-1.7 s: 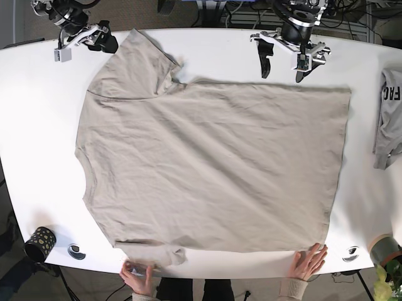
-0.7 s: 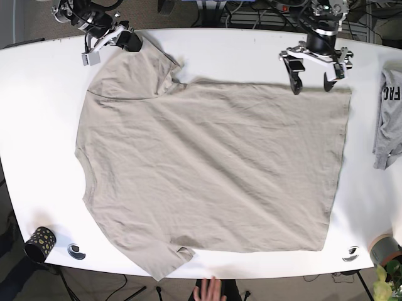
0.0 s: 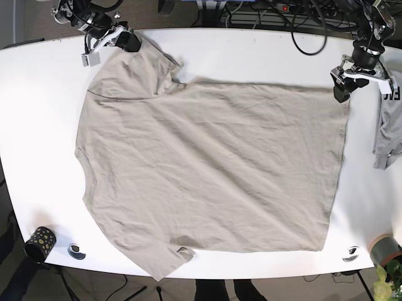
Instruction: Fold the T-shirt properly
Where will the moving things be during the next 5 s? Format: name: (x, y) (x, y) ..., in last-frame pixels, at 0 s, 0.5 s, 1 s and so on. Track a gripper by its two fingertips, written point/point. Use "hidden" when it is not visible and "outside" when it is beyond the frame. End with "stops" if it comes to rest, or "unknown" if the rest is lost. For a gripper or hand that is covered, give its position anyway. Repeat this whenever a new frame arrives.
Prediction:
beige T-shirt: (202, 157) (202, 157) (202, 157) (203, 156) (204, 147) (204, 145) (202, 151) (203, 161) (206, 168) (207, 171) (207, 173)
robot's left gripper: (362, 83)/(343, 95) (359, 84)/(342, 96) (343, 94)/(337, 98) (339, 95)/(339, 96) (343, 79)/(342, 79) (347, 79)/(347, 79) (342, 122)/(341, 122) (341, 139)/(340, 139) (338, 162)/(338, 162) (339, 166)/(338, 166) (347, 166)/(347, 167)
robot's right gripper: (134, 50)/(134, 50) (134, 51)/(134, 51) (134, 51)/(134, 51) (128, 59)/(128, 59) (130, 36)/(129, 36) (117, 39)/(117, 39) (115, 82)/(115, 82) (110, 124)/(110, 124) (112, 154)/(112, 154) (118, 171)/(118, 171) (111, 179)/(110, 179)

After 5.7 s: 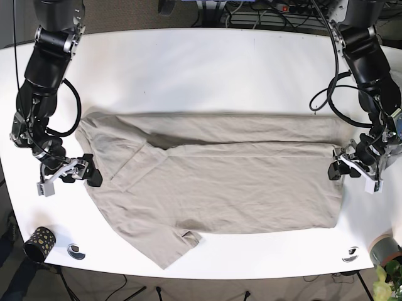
beige T-shirt: (208, 175) (208, 175) (208, 175) (208, 175) (208, 175) (208, 174) (202, 152) (205, 126) (205, 108) stops
robot's left gripper: (351, 179)/(332, 179) (351, 159)/(330, 154) (354, 142)/(333, 140) (354, 141)/(333, 140) (352, 133)/(333, 133) (344, 134)/(343, 134) (340, 110)/(339, 110) (342, 83)/(341, 83) (347, 67)/(346, 66) (357, 69)/(344, 65) (360, 82)/(342, 76)
robot's right gripper: (99, 183)/(75, 179) (76, 140)/(53, 138) (93, 131)/(67, 131) (106, 131)/(86, 133) (100, 129)/(98, 130) (100, 126)/(99, 126) (86, 105)/(85, 105) (93, 68)/(92, 69) (89, 55)/(88, 56) (101, 55)/(73, 58) (90, 72)/(63, 74)

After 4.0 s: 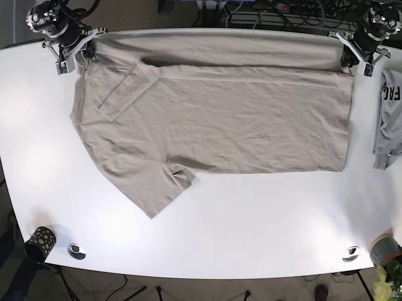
robot's left gripper: (347, 67)/(346, 66) (357, 69)/(344, 65) (360, 82)/(342, 76) (364, 121)/(345, 116) (360, 160)/(341, 156) (355, 162)/(337, 159) (352, 161)/(334, 158) (365, 163)/(345, 164) (357, 164)/(335, 168) (332, 168)/(331, 168) (334, 176)/(333, 176)
robot's right gripper: (89, 55)/(88, 56) (101, 55)/(73, 58) (90, 72)/(63, 74) (93, 111)/(67, 115) (99, 153)/(73, 157) (107, 161)/(83, 162) (124, 169)/(101, 169) (135, 169)/(121, 170) (130, 168)/(127, 168) (130, 168)/(127, 168) (122, 178)/(119, 178)

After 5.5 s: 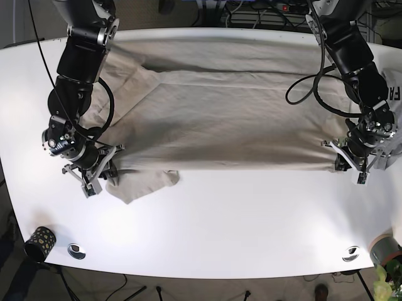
beige T-shirt: (208, 107) (210, 97) (210, 84) (210, 76) stops
grey T-shirt with black lettering: (390, 118) (390, 118) (390, 118) (390, 118) (390, 118) (390, 118) (390, 118) (390, 118) (392, 128) (393, 138) (395, 148)
robot's left gripper: (341, 169)/(340, 169) (346, 149)/(344, 148) (354, 117)/(353, 117) (354, 98)/(351, 97) (365, 102)/(345, 96) (354, 102)/(335, 96) (352, 101)/(333, 96) (352, 101)/(333, 96) (352, 101)/(332, 96) (346, 102)/(327, 96) (344, 102)/(325, 96)
robot's right gripper: (112, 173)/(108, 174) (105, 152)/(101, 154) (103, 119)/(98, 121) (111, 95)/(102, 98) (110, 99)/(79, 106) (121, 130)/(91, 137) (129, 123)/(102, 129) (140, 127)/(119, 132) (122, 124)/(120, 124) (106, 109)/(104, 109) (96, 91)/(91, 91)

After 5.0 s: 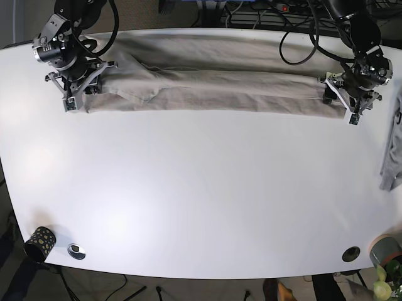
beige T-shirt: (210, 75) (210, 75) (210, 75) (208, 91) (205, 108) stops
robot's left gripper: (344, 102)/(325, 96) (345, 102)/(326, 96) (345, 102)/(326, 96) (343, 110)/(324, 105) (340, 132)/(322, 127) (357, 138)/(335, 135) (361, 123)/(341, 122) (368, 107)/(350, 106) (352, 111)/(336, 111) (346, 115)/(330, 116) (337, 116)/(332, 116)
robot's right gripper: (96, 91)/(91, 91) (98, 87)/(75, 88) (131, 72)/(111, 74) (126, 96)/(110, 96) (121, 116)/(105, 116) (116, 119)/(99, 120) (110, 131)/(90, 135) (112, 125)/(92, 129) (112, 125)/(92, 129) (115, 123)/(95, 126) (115, 123)/(96, 126)

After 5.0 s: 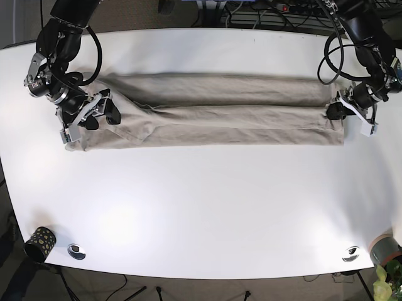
beige T-shirt: (204, 110) (199, 112) (182, 112) (173, 112) (171, 112) (171, 112) (171, 112) (171, 112) (171, 112) (168, 115) (168, 115)
robot's left gripper: (337, 116)/(332, 116) (327, 127)/(323, 126) (273, 138)/(269, 134) (241, 130)/(232, 122) (222, 129)/(212, 118) (250, 138)/(239, 127) (215, 129)/(206, 118) (223, 154)/(212, 142) (275, 122)/(271, 120) (279, 125)/(275, 123) (279, 126)/(275, 125)
robot's right gripper: (115, 123)/(96, 126) (112, 117)/(92, 120) (120, 116)/(100, 118) (120, 117)/(101, 119) (121, 118)/(101, 120) (116, 125)/(94, 129) (118, 129)/(96, 134) (115, 130)/(92, 135) (91, 138)/(64, 137) (70, 132)/(51, 123) (81, 120)/(65, 111)

